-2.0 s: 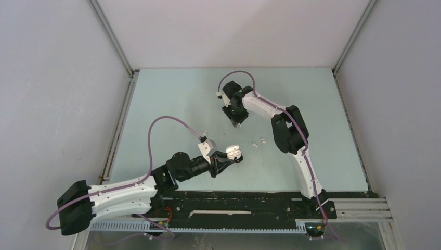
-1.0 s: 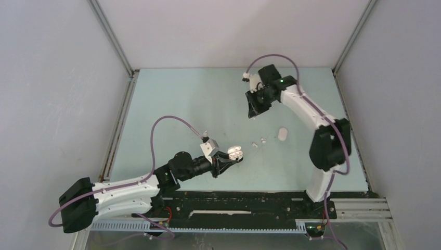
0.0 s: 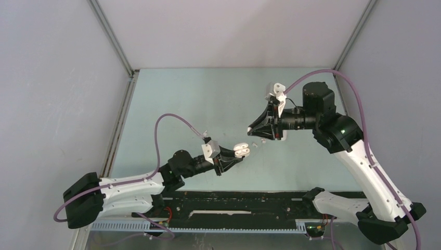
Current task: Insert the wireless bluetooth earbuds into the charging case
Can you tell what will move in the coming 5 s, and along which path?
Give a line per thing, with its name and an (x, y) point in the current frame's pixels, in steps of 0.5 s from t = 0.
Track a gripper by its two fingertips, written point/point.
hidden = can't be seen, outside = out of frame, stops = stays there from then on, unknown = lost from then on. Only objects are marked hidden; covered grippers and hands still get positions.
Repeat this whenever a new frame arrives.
white earbud: (249, 130) (246, 137) (244, 141) (243, 142) (243, 143) (243, 143) (243, 144) (243, 144) (244, 145) stops
robot's right gripper: (248, 131)/(248, 128) (244, 140)/(245, 137) (243, 142)/(243, 139) (241, 143)/(241, 140) (241, 144)/(242, 141) (242, 143)/(243, 140) (242, 145)/(242, 142) (242, 146)/(243, 143) (245, 150)/(246, 141) (260, 137)/(262, 130) (253, 141)/(254, 135)

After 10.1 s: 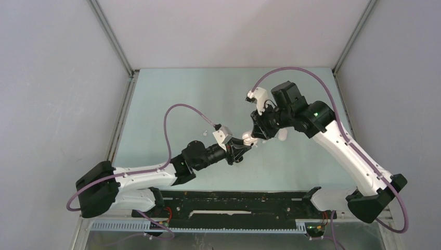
white charging case: (249, 139) (251, 148) (252, 157) stops
white earbud: (252, 140) (253, 149) (253, 158) stops
robot's left gripper: (249, 143)/(251, 145) (251, 152)/(252, 155) (253, 162)/(253, 165) stops
robot's right gripper: (252, 135)/(254, 132) (253, 148)/(253, 144) (254, 162)/(252, 158) (252, 165)/(250, 161) (250, 162)/(249, 159) (248, 159)/(248, 159) (259, 163)/(257, 160) (261, 162)/(259, 158) (259, 163)/(256, 156) (257, 165)/(254, 157) (258, 161)/(256, 155)

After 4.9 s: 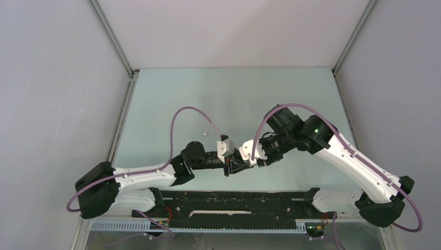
white charging case: (252, 158) (252, 152) (252, 146) (251, 144) (249, 144) (248, 144) (248, 144) (249, 144) (249, 145) (248, 141) (247, 137)
white earbud: (253, 159) (254, 153) (283, 142) (285, 142) (285, 142) (285, 141) (285, 141) (285, 140) (286, 139) (276, 136) (263, 132)
robot's left gripper: (253, 162)/(254, 165) (253, 156)/(254, 159) (250, 151)/(251, 154) (249, 149)/(251, 151) (246, 148)/(247, 151) (246, 148)/(247, 151) (246, 149)/(248, 152) (246, 149)/(248, 152) (247, 150)/(248, 153) (247, 148)/(248, 150) (246, 142)/(248, 144)
robot's right gripper: (258, 161)/(255, 155) (258, 155)/(256, 151) (281, 138)/(282, 133) (291, 136)/(295, 134) (289, 139)/(293, 136) (284, 141)/(287, 138) (286, 140)/(291, 137) (286, 140)/(289, 137) (287, 141)/(288, 140) (281, 127)/(282, 125) (265, 127)/(266, 125)

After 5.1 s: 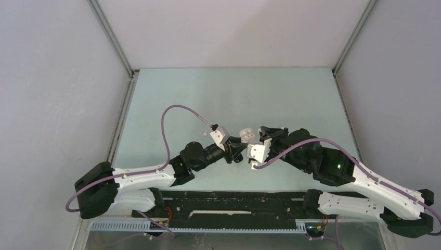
white earbud: (260, 131) (252, 134) (246, 138) stops
robot's right gripper: (260, 130)/(261, 127) (250, 134)/(250, 132) (244, 135)/(244, 133) (244, 134)/(244, 132) (246, 133)/(246, 131) (247, 135)/(247, 133) (247, 136)/(247, 134) (247, 137)/(247, 135) (247, 139)/(246, 137) (250, 149)/(248, 140) (254, 146)/(253, 131)

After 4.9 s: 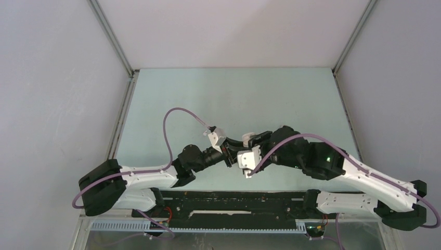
white charging case: (248, 139) (235, 137) (217, 136) (197, 136) (196, 136) (196, 137) (197, 137) (198, 137) (199, 136) (201, 137) (211, 137)
white earbud: (249, 141) (237, 138) (219, 137) (199, 137) (198, 138) (198, 138) (199, 138) (200, 138) (201, 138) (203, 138) (213, 139)
white earbud: (205, 133) (205, 133) (205, 133) (205, 133) (205, 133) (205, 133) (205, 133) hidden hidden hidden (239, 110)
robot's left gripper: (249, 145)/(251, 147) (240, 145)/(242, 147) (208, 138)/(210, 139) (198, 141)/(201, 143) (196, 141)/(199, 143) (197, 142)/(200, 143) (198, 142)/(201, 143) (199, 142)/(201, 143) (200, 141)/(203, 143) (202, 142)/(204, 143) (209, 144)/(212, 145)
robot's right gripper: (252, 150)/(250, 137) (273, 116)/(276, 108) (238, 129)/(241, 124) (209, 127)/(212, 123) (199, 133)/(201, 128) (204, 135)/(206, 131) (205, 137)/(207, 132) (205, 137)/(207, 132) (205, 135)/(207, 131) (211, 136)/(212, 134) (231, 114)/(232, 111)

